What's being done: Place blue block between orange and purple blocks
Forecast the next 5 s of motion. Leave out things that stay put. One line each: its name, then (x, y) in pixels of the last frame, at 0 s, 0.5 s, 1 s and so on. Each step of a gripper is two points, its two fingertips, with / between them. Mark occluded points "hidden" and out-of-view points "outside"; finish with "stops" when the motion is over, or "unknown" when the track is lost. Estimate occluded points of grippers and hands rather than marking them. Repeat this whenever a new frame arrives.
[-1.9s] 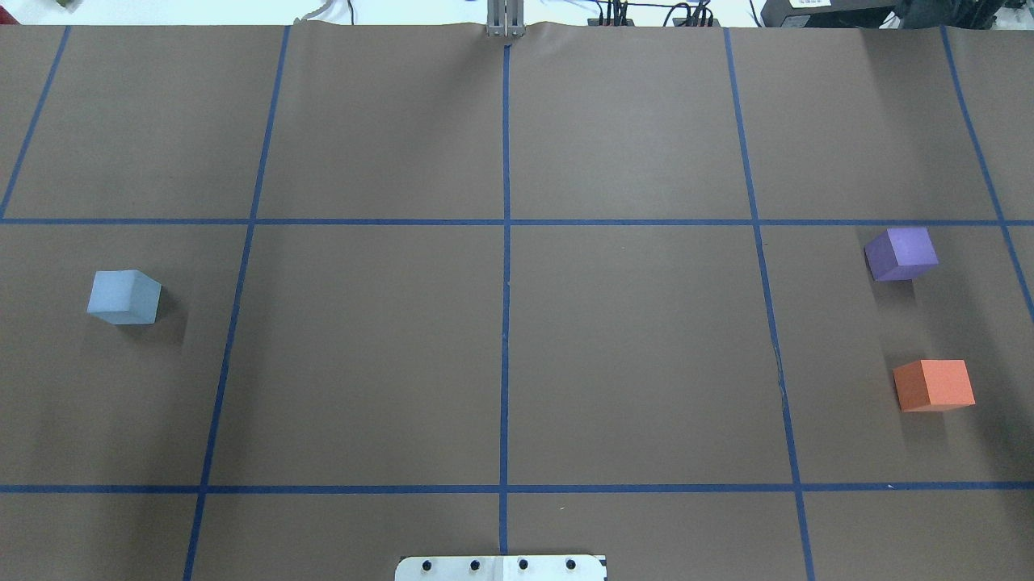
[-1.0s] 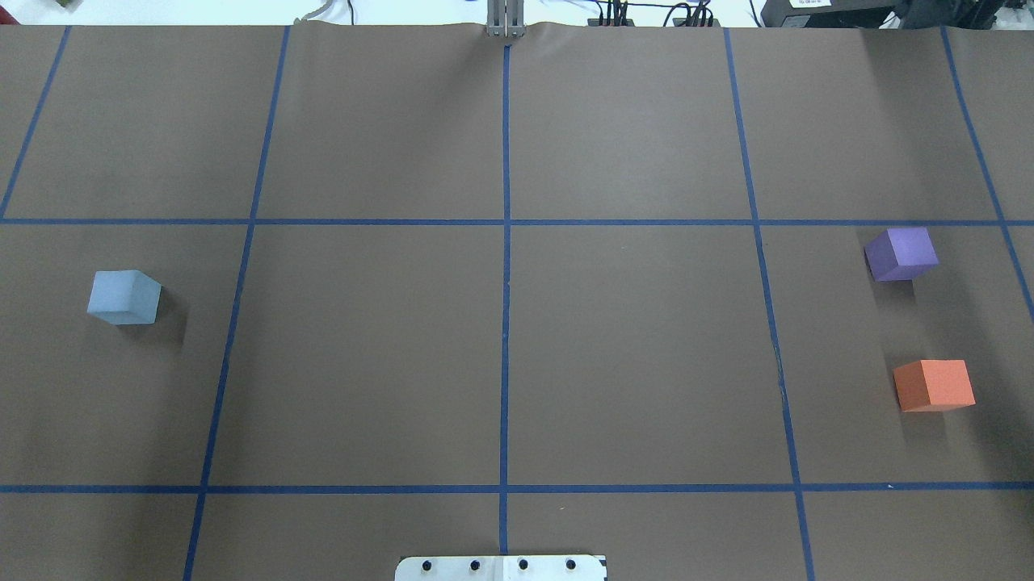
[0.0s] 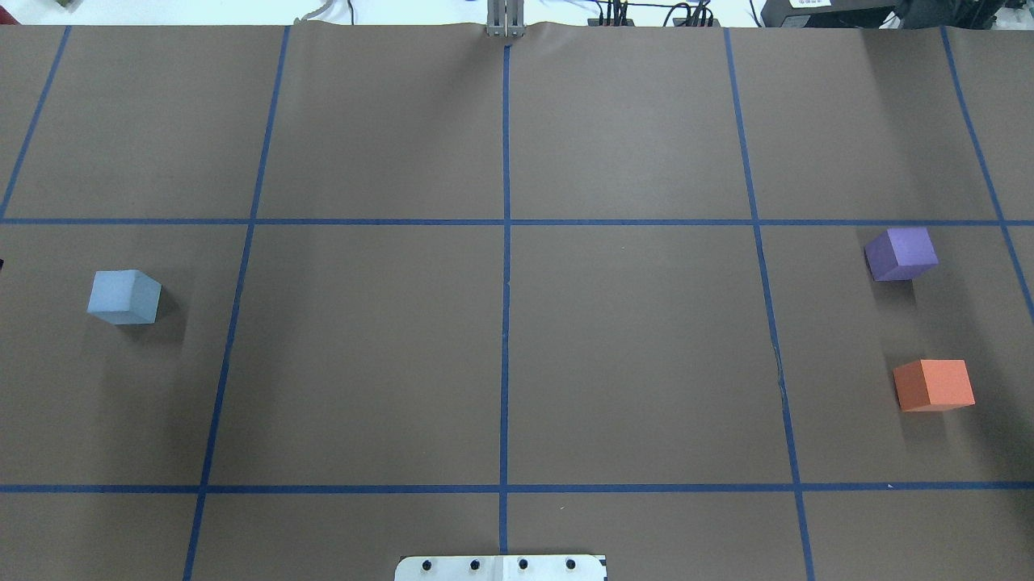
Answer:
light blue block: (124, 297) (124, 297) (124, 297) (131, 292) (210, 286) (360, 300) (510, 314) (600, 311) stops
robot's left gripper: outside/(11, 269) (43, 283)/(103, 287) (86, 307)/(145, 309) (105, 301)/(154, 304) (159, 265)/(193, 267) (355, 296)/(390, 292) (534, 323)/(570, 319) (577, 322)/(613, 319) (568, 313)/(629, 309) (497, 266)/(561, 257) (335, 250)/(399, 246)
robot's right gripper: outside outside outside outside outside outside outside outside (966, 246)/(1016, 241) (790, 220)/(848, 233) (618, 269)/(675, 296)

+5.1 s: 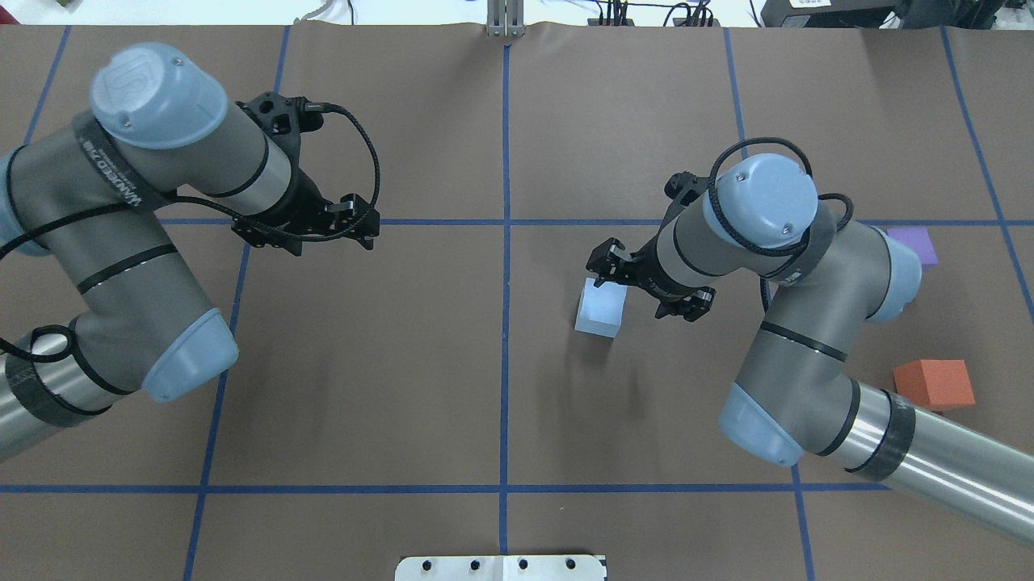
light blue block: (601, 308) (601, 308) (601, 308) (602, 307) (603, 305) (736, 262) (884, 265) (923, 285) (920, 294) (917, 302) (915, 307)
robot's left gripper: (310, 249)/(375, 245) (284, 251)/(350, 247) stops
robot's right gripper: (602, 281)/(658, 309) (587, 289)/(641, 318) (583, 287)/(636, 316) (579, 296)/(632, 323) (581, 298)/(619, 317) (720, 243)/(754, 259) (887, 265)/(923, 273) (910, 283)/(944, 291) (911, 293)/(944, 300) (904, 301)/(935, 308) (898, 309)/(928, 315)

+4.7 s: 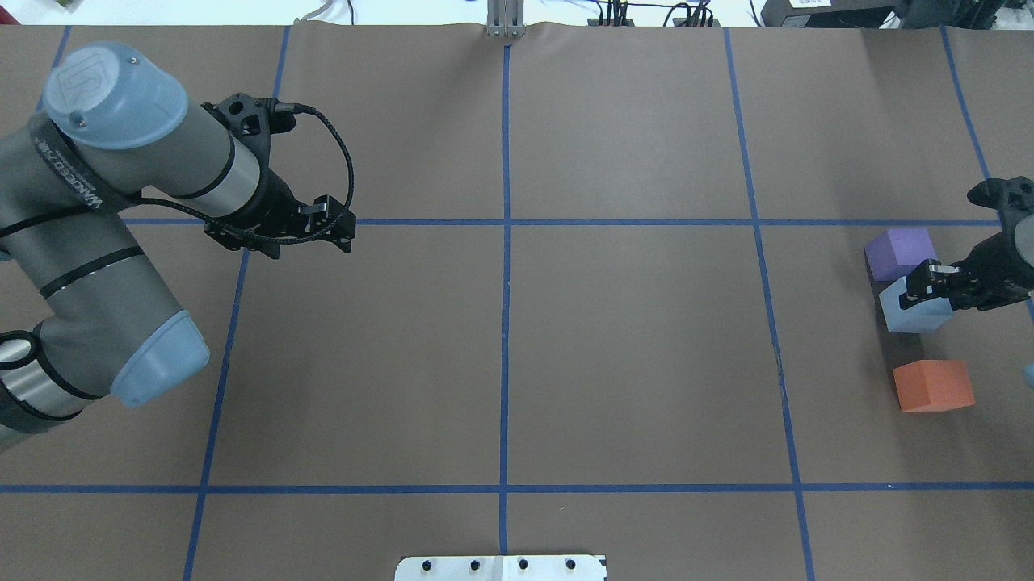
robot's left gripper: (281, 252)/(347, 247) (282, 251)/(347, 247) (281, 252)/(347, 247) (282, 252)/(347, 247) (282, 251)/(348, 247) (264, 252)/(330, 247) (119, 241)/(189, 246) outside outside outside outside
robot's right gripper: (900, 306)/(931, 312) (897, 310)/(928, 316) (896, 313)/(927, 319) (896, 314)/(931, 321) (889, 307)/(945, 317) (930, 289)/(985, 299) (1004, 253)/outside outside outside outside outside

